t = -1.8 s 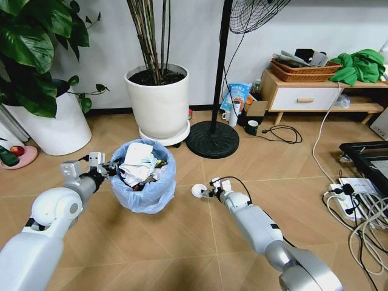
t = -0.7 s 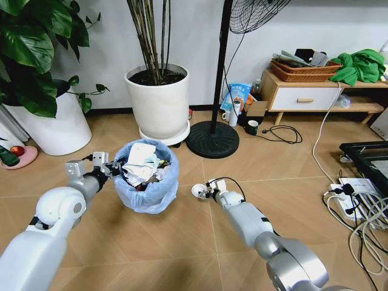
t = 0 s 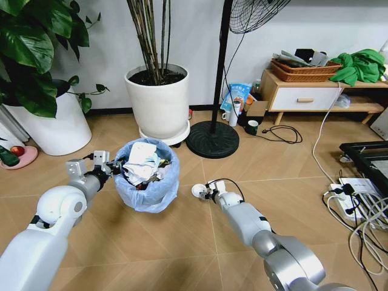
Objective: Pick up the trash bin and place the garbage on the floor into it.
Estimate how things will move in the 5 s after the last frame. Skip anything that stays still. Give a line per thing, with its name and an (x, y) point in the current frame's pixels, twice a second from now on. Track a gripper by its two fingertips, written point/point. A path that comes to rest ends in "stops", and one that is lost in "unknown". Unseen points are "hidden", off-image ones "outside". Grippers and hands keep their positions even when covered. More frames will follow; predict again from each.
trash bin with blue liner: (147, 175) (148, 176) (147, 175) (146, 178) (151, 180) (157, 178) (158, 176) (157, 174) (157, 172) (155, 172) (147, 173)
round white plastic lid: (199, 190) (199, 193) (201, 192) (208, 170) (198, 137) (174, 132) (160, 145) (160, 153) (162, 160) (162, 165) (154, 166)
robot's left gripper: (124, 159)/(124, 159) (124, 159)/(124, 159) (124, 159)/(124, 159) (124, 162)/(124, 162) (129, 165)/(129, 165) (136, 163)/(136, 163) (136, 161)/(137, 161) (135, 158)/(135, 158) (136, 157)/(136, 157) (135, 157)/(135, 157) (125, 159)/(125, 159)
robot's right gripper: (211, 189)/(200, 192) (207, 190)/(204, 191) (206, 190)/(206, 190) (215, 168)/(215, 168) (206, 135)/(206, 135) (181, 127)/(181, 127) (167, 141)/(167, 141) (164, 150)/(164, 150) (165, 148)/(163, 150) (172, 138)/(161, 146) (195, 124)/(176, 132)

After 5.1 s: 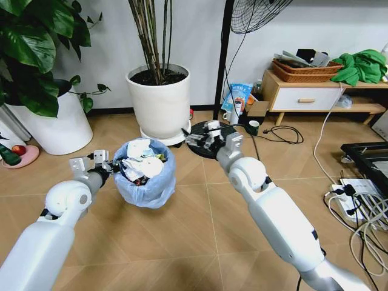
trash bin with blue liner: (144, 173) (140, 173) (139, 173) (138, 172) (136, 172) (132, 173) (128, 173) (127, 174) (129, 174) (129, 176) (128, 178)
round white plastic lid: (152, 167) (148, 167) (148, 168) (147, 167) (144, 167) (142, 167) (137, 168) (137, 168) (138, 169) stops
robot's left gripper: (122, 159)/(122, 159) (116, 159)/(116, 159) (116, 160)/(116, 160) (114, 158)/(114, 158) (111, 158)/(111, 158) (107, 159)/(107, 159) (103, 160)/(103, 160) (103, 160)/(103, 160) (104, 161)/(104, 161) stops
robot's right gripper: (202, 122)/(182, 129) (236, 135)/(215, 139) (266, 153)/(243, 155) (266, 160)/(243, 163) (263, 160)/(239, 163) (260, 162)/(236, 165) (258, 163)/(234, 165) (260, 167)/(237, 169) (262, 169)/(239, 171) stops

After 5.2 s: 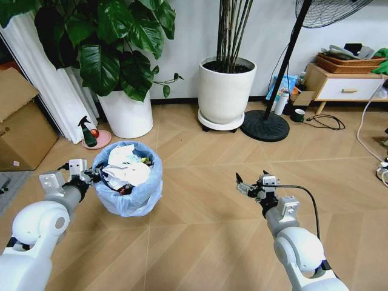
trash bin with blue liner: (127, 179) (126, 179) (125, 178) (124, 179) (124, 180) (124, 179) (125, 182) (125, 181) (125, 181) (126, 185) (128, 191)
round white plastic lid: (138, 173) (137, 173) (135, 173) (135, 173) (135, 174) (135, 173) (136, 176) (136, 175) (136, 175) (136, 179) (138, 184)
robot's left gripper: (102, 165)/(102, 165) (102, 165)/(102, 165) (99, 166)/(99, 166) (98, 166)/(98, 166) (98, 167)/(98, 167) (98, 167)/(98, 167) (99, 169)/(99, 169) (99, 169)/(99, 169) (99, 169)/(99, 169) (99, 172)/(99, 172) (106, 181)/(106, 181)
robot's right gripper: (262, 171)/(238, 174) (261, 172)/(238, 175) (257, 173)/(234, 176) (256, 173)/(233, 176) (256, 175)/(233, 178) (256, 175)/(232, 178) (255, 176)/(231, 180) (253, 175)/(230, 179) (253, 176)/(230, 180) (254, 175)/(231, 179) (261, 175)/(237, 178)

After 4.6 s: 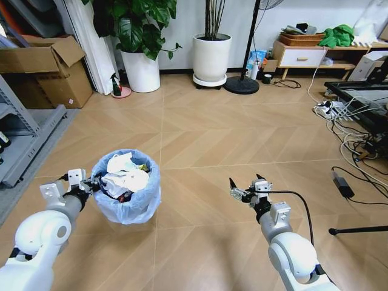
trash bin with blue liner: (127, 186) (129, 193) (130, 197) (130, 199) stops
round white plastic lid: (136, 180) (138, 185) (139, 188) stops
robot's left gripper: (100, 175)/(100, 175) (106, 183)/(106, 183) (105, 191)/(105, 190) (107, 192)/(107, 192) (107, 193)/(109, 192) (100, 194)/(114, 189) (86, 186)/(107, 178) (76, 171)/(102, 166) (92, 179)/(120, 177) (92, 187)/(121, 184) (98, 179)/(127, 177)
robot's right gripper: (255, 175)/(231, 179) (262, 175)/(238, 178) (263, 174)/(240, 177) (265, 174)/(241, 177) (266, 172)/(242, 175) (266, 172)/(242, 174) (268, 170)/(244, 173) (281, 173)/(255, 174) (288, 181)/(259, 182) (292, 176)/(261, 179) (291, 177)/(259, 179)

